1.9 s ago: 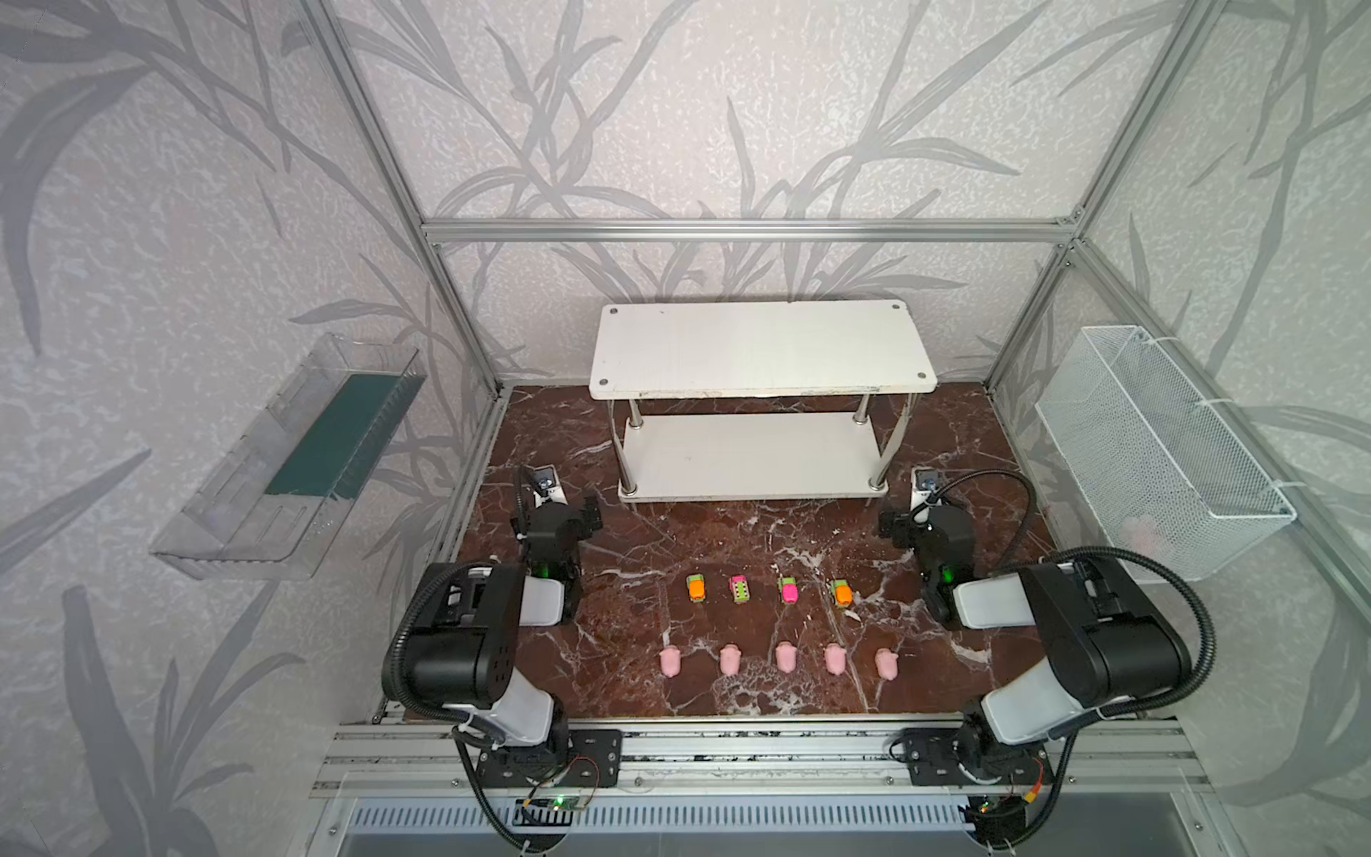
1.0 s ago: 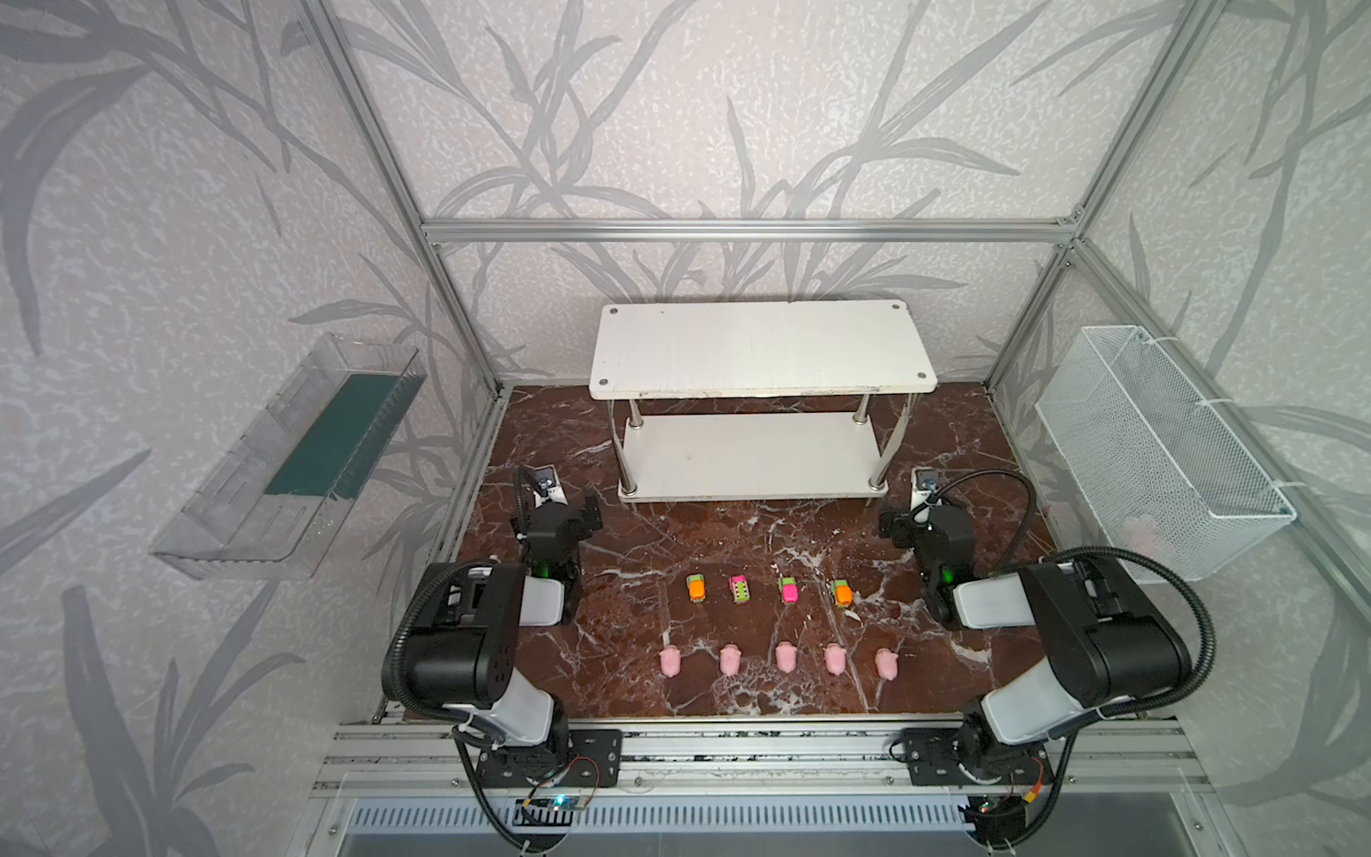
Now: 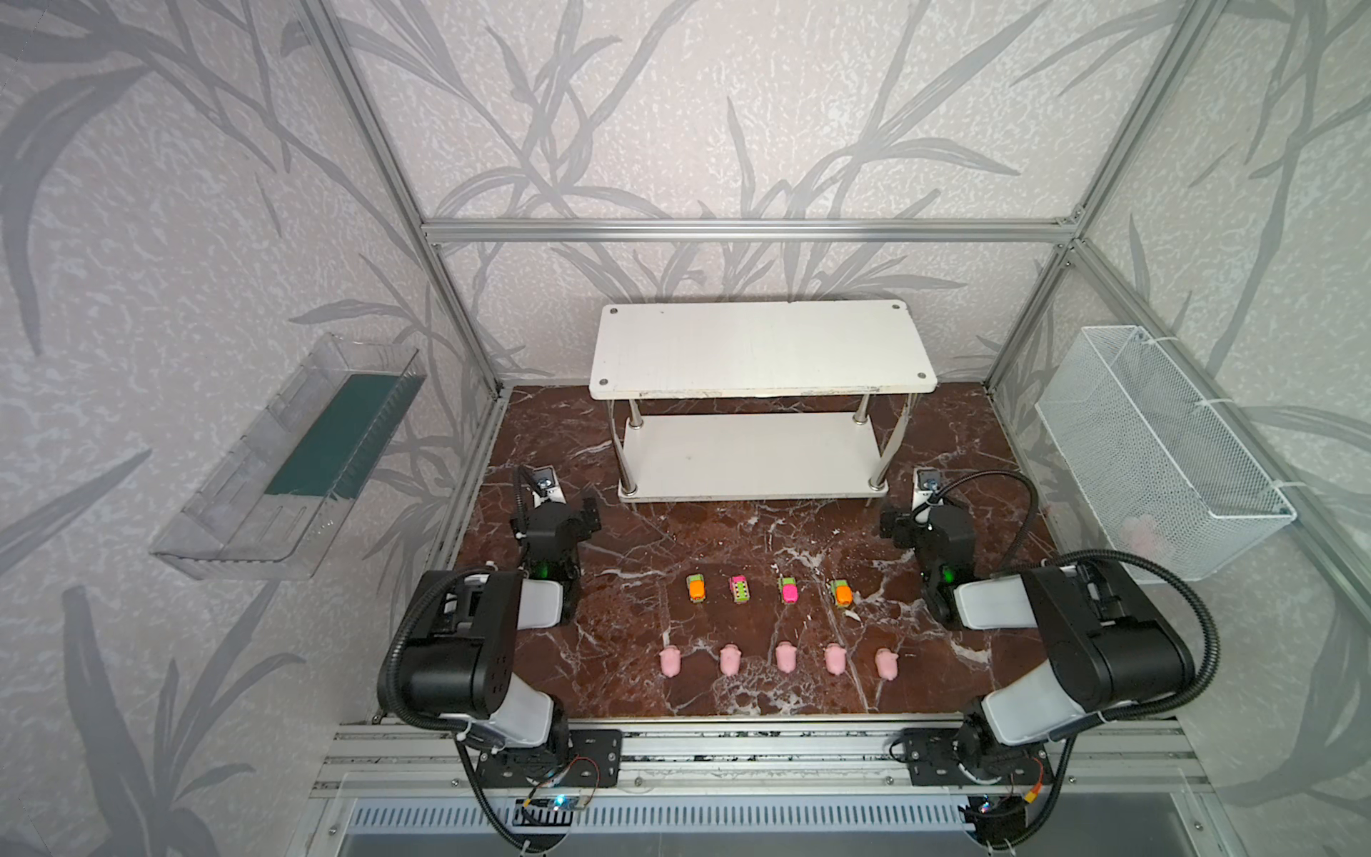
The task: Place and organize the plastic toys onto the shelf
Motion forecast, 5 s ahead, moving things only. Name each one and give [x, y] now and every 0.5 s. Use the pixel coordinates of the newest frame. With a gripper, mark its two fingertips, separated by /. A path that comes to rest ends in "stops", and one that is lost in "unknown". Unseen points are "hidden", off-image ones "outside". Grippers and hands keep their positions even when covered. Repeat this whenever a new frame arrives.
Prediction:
robot's left gripper: [529, 502]/[579, 491] [509, 466]/[561, 448] [507, 498]/[554, 470] [511, 511]/[557, 482] [517, 512]/[563, 484] stops
robot's right gripper: [889, 497]/[940, 496] [897, 470]/[952, 469] [906, 520]/[958, 527] [841, 588]/[885, 587] [829, 594]/[866, 593] [828, 597]/[859, 596] [830, 597]/[855, 596] [830, 597]/[853, 597] [835, 594]/[848, 594] [837, 593]/[849, 593] [828, 536]/[841, 535]

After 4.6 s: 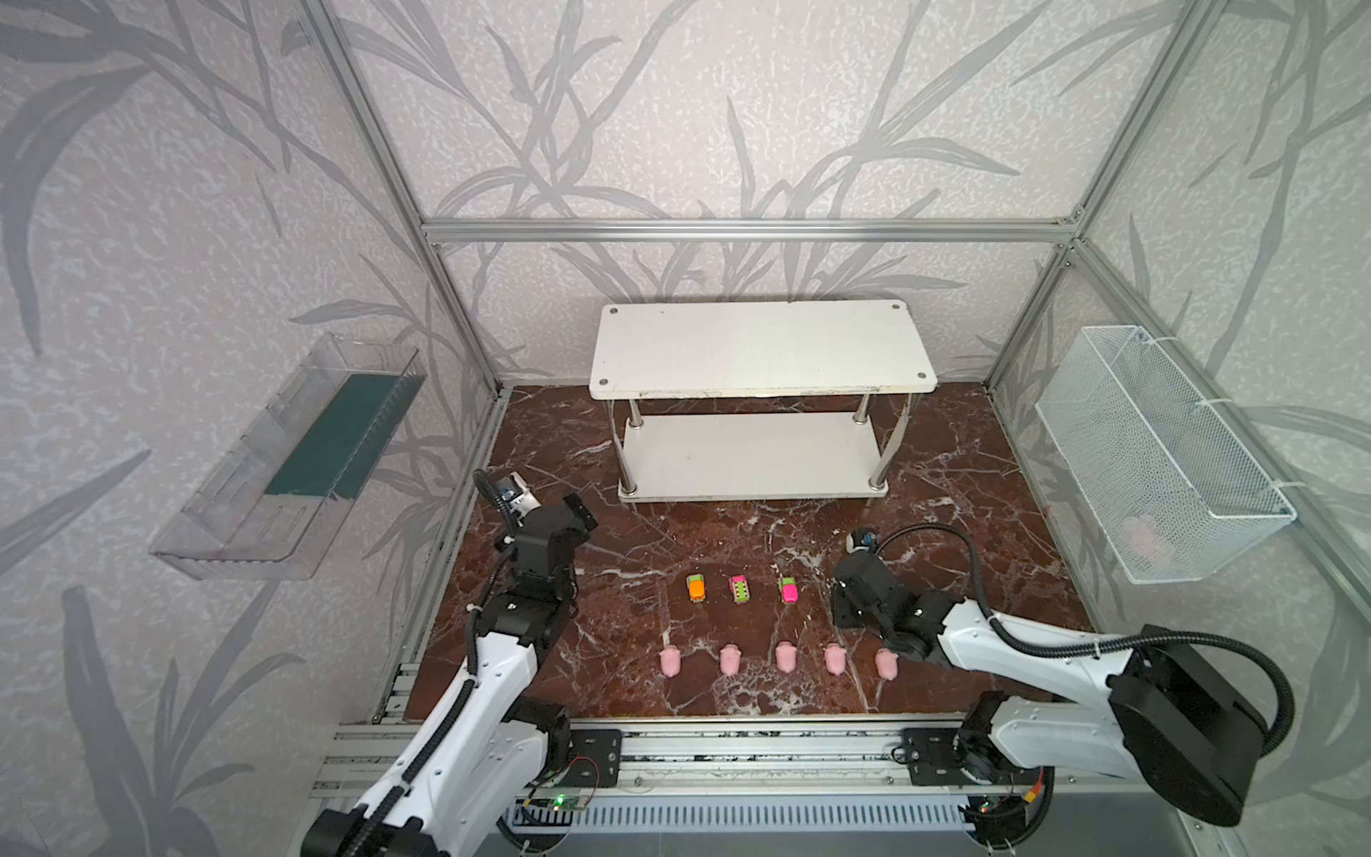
robot's right gripper: [837, 592]/[850, 592] [829, 522]/[842, 521] [838, 491]/[850, 490] [827, 474]/[839, 473] [829, 470]/[841, 469] [824, 467]/[844, 467] [830, 460]/[856, 460] [804, 528]/[835, 523] [774, 595]/[810, 588] [773, 602]/[801, 598] [774, 595]/[795, 591]

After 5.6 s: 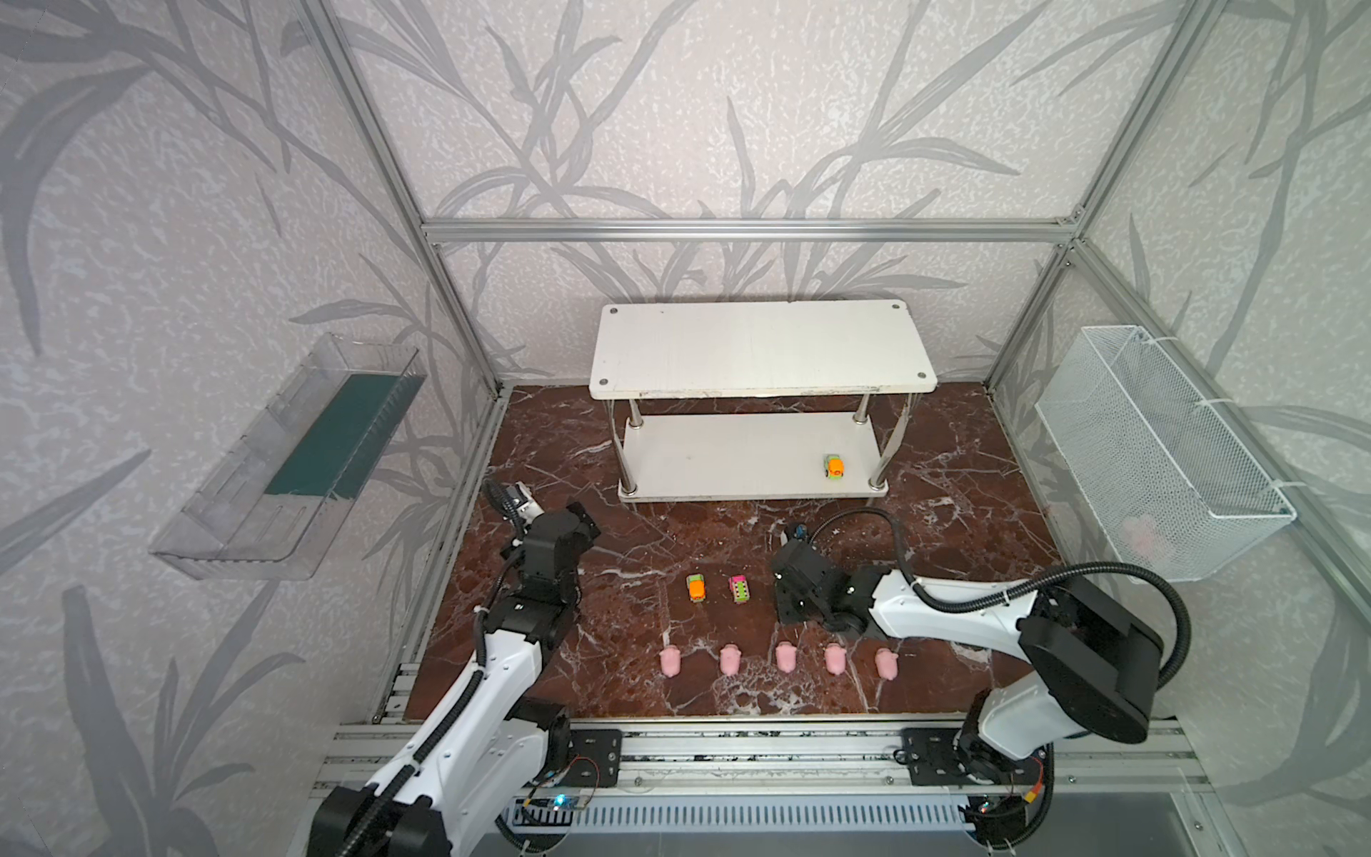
robot's right gripper: [777, 594]/[795, 591] [783, 588]/[796, 586] [787, 510]/[800, 508] [791, 479]/[802, 478] [791, 471]/[803, 470] [786, 469]/[805, 467] [785, 466]/[809, 464] [795, 469]/[822, 467] [781, 515]/[813, 508] [745, 584]/[774, 571] [734, 599]/[762, 587]

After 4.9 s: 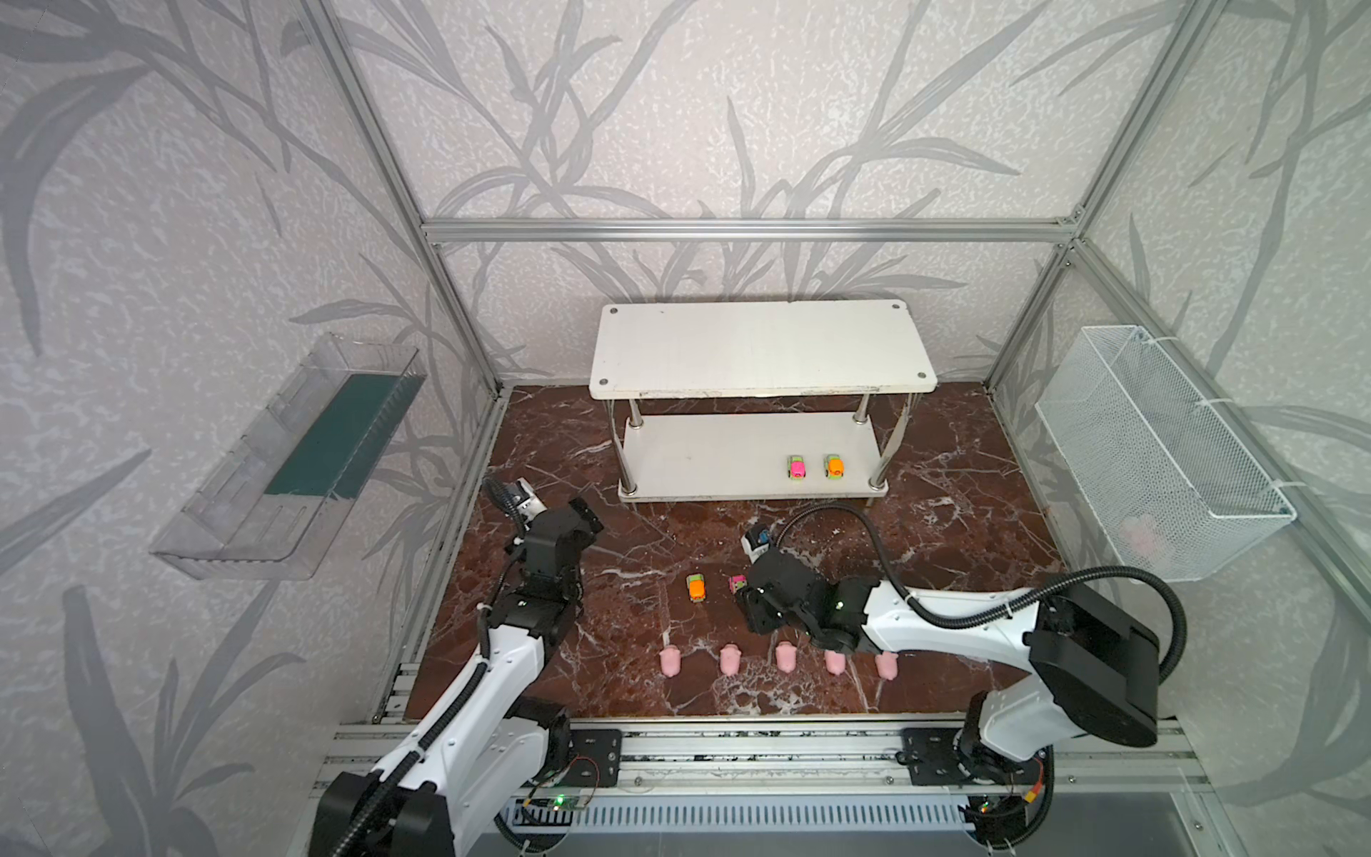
green toy truck with pink cab: [739, 589] hidden hidden hidden [735, 553] [733, 531] [732, 515] stops
robot's right gripper: [736, 599]/[765, 586] [728, 602]/[756, 590] [728, 591]/[751, 583] [732, 588]/[748, 583] [735, 579]/[749, 574] [734, 504]/[750, 500] [741, 482]/[756, 479] [726, 520]/[750, 514] [717, 530]/[747, 523] [717, 525]/[746, 516] [719, 522]/[740, 515]

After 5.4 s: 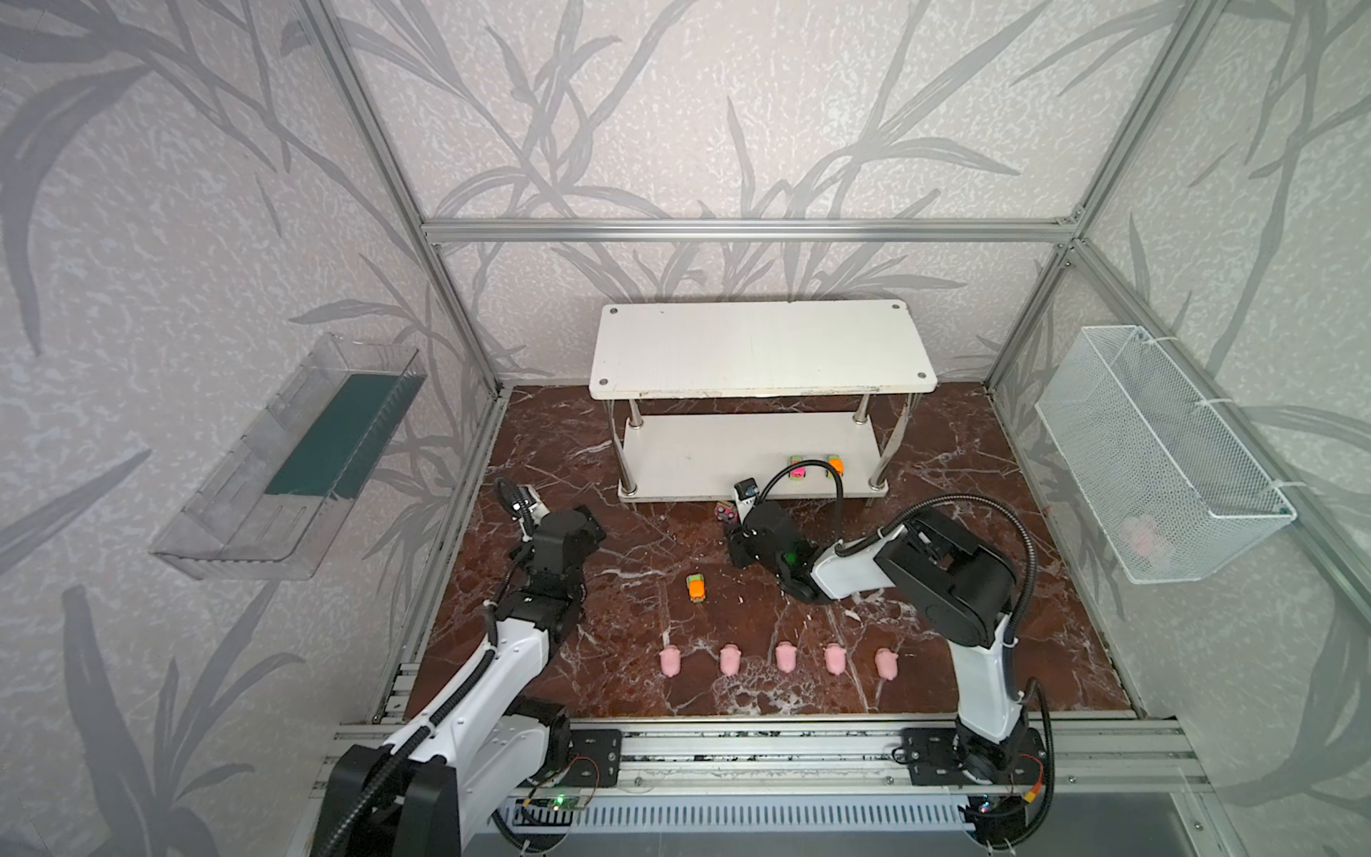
robot's right gripper: [724, 528]/[738, 523] [723, 531]/[742, 523] [718, 524]/[735, 516] [724, 520]/[730, 518] [730, 521]/[730, 521] [718, 536]/[741, 526] [695, 530]/[727, 517] [696, 515]/[725, 506] [704, 512]/[722, 507] [713, 516]/[723, 513] [702, 522]/[728, 514]

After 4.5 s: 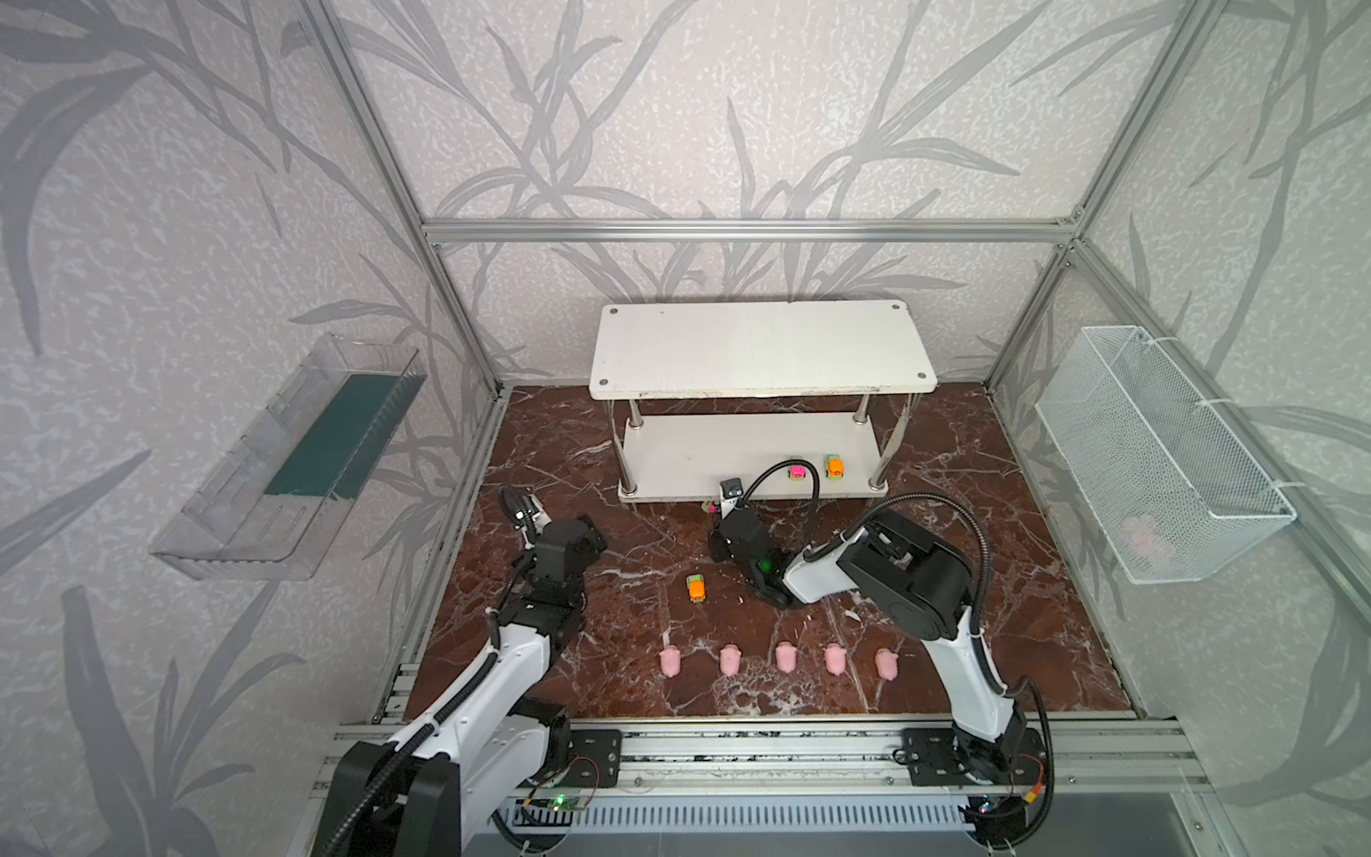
robot's left gripper: [539, 542]/[582, 516] [542, 547]/[584, 522] [543, 549]/[585, 524] [543, 550]/[586, 524] [544, 550]/[586, 524] [544, 550]/[586, 524] [546, 551]/[588, 525] [565, 505]/[605, 482] [564, 495]/[601, 471] [581, 459]/[587, 453] [603, 437]/[603, 437]
robot's right gripper: [713, 516]/[723, 513] [702, 522]/[728, 514] [685, 510]/[710, 502] [687, 506]/[713, 501] [691, 499]/[714, 497] [705, 496]/[713, 496] [721, 511]/[728, 510] [745, 519]/[754, 518] [820, 485]/[851, 485] [838, 485]/[870, 489] [843, 498]/[874, 502]

